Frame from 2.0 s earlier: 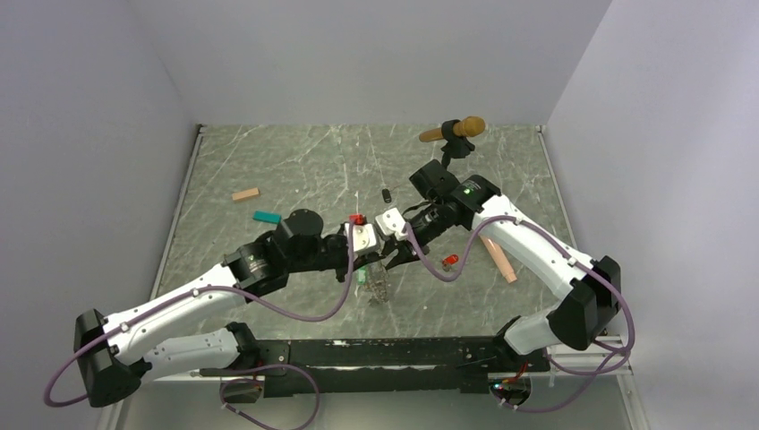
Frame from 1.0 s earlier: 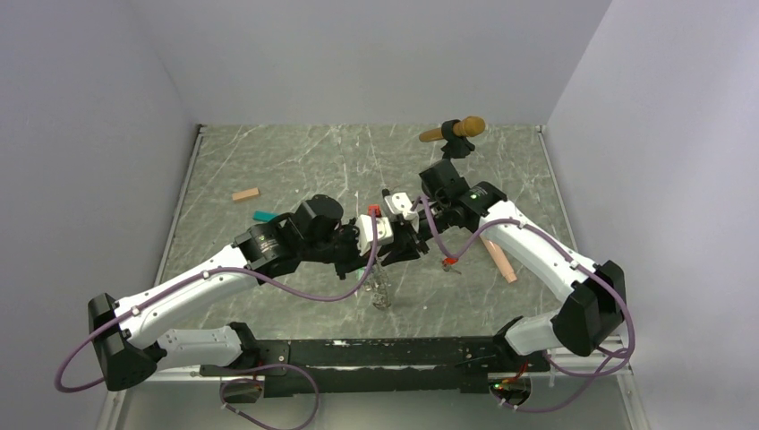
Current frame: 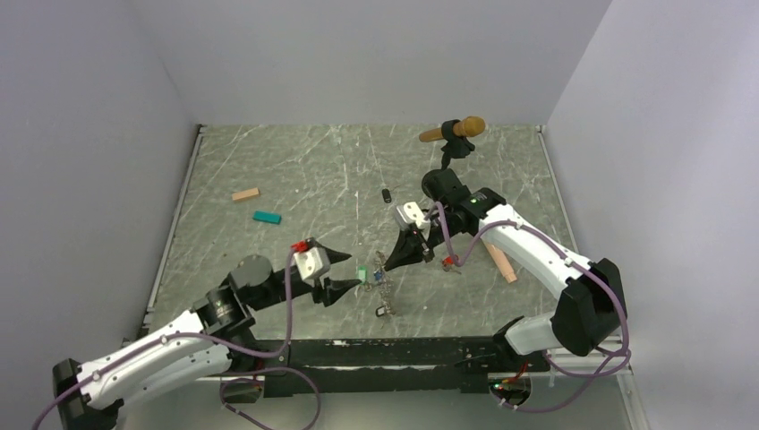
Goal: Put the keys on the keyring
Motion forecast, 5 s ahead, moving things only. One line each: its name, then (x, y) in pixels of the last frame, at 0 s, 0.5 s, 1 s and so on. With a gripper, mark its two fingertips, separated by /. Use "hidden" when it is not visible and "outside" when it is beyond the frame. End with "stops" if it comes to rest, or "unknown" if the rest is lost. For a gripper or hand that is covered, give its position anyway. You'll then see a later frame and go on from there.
robot's left gripper: (352, 256)/(361, 279) (367, 262)/(373, 278) (378, 268)/(381, 280) (381, 274)/(383, 279) (383, 275)/(383, 275) (382, 271)/(382, 271) (379, 268)/(379, 268) (379, 267)/(379, 267) (362, 262)/(369, 278) (365, 259)/(372, 272) (373, 258)/(377, 266)

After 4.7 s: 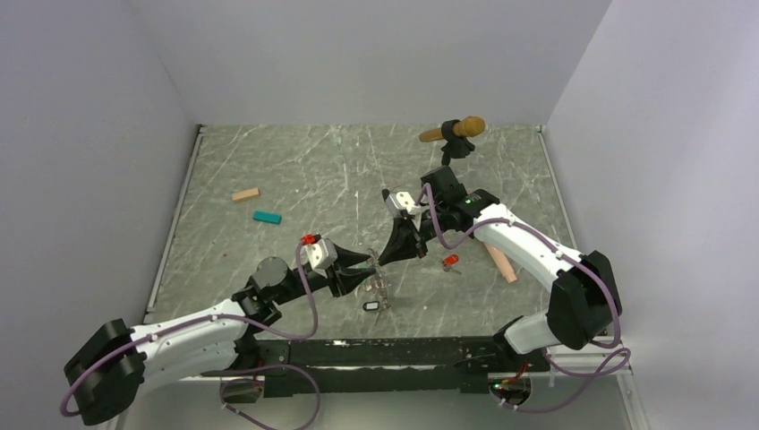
large metal keyring with tags: (378, 283) (378, 283) (378, 280) (371, 270) (360, 255) (354, 264) (353, 278) stops
robot's left gripper: (370, 257)/(375, 269) (378, 260)/(379, 264) (378, 262)/(378, 262) (371, 264)/(371, 264) (359, 238)/(359, 238) (350, 252)/(350, 252) (350, 265)/(350, 265) stops
robot's right gripper: (379, 262)/(379, 262) (378, 261)/(378, 261) (380, 263)/(379, 260) (395, 256)/(388, 236) (451, 247)/(453, 226) (450, 265)/(452, 244) (447, 263)/(449, 242) (447, 264)/(449, 242) (447, 256)/(452, 240) (448, 258)/(457, 246) (444, 261)/(449, 255)

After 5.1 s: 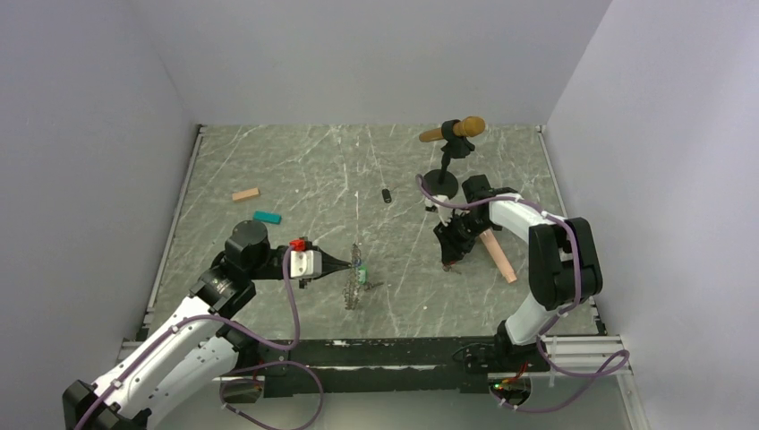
large metal keyring with tags: (353, 277) (353, 281) (353, 280) (352, 280) (352, 277) (357, 268) (364, 262) (365, 257) (366, 256) (366, 251) (369, 247)
key with red tag: (451, 263) (451, 263) (451, 263) (450, 263) (433, 251) (413, 245) (405, 247) (403, 250) (399, 248) (389, 234) (377, 231)
robot's left gripper: (350, 266)/(350, 266) (350, 265)/(350, 265) (350, 265)/(350, 265) (350, 265)/(350, 265) (350, 265)/(350, 265) (355, 249)/(355, 249) (362, 245)/(362, 245) (364, 243)/(364, 243) (365, 239)/(365, 239) (364, 231)/(364, 231) (366, 228)/(366, 228)
robot's right gripper: (443, 262)/(447, 256) (443, 263)/(446, 259) (443, 263)/(445, 260) (443, 262)/(444, 261) (440, 256)/(440, 256) (413, 234)/(413, 234) (407, 245)/(407, 245) (404, 246)/(404, 246) (400, 242)/(400, 242) (392, 230)/(392, 230) (378, 226)/(378, 226)

